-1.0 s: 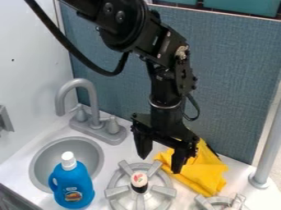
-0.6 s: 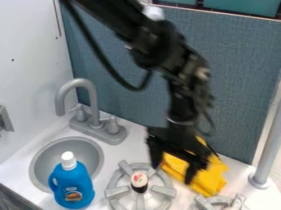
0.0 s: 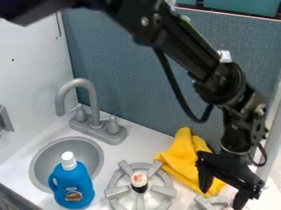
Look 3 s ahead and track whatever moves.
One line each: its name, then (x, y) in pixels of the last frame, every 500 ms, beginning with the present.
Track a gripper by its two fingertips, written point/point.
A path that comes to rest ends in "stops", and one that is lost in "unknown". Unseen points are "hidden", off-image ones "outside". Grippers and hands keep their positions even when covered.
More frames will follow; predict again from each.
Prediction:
black robot gripper: (204, 192)/(236, 208) (212, 208)/(244, 208) (213, 208)/(241, 208) (200, 208)/(224, 208) (141, 208)/(165, 208) outside outside

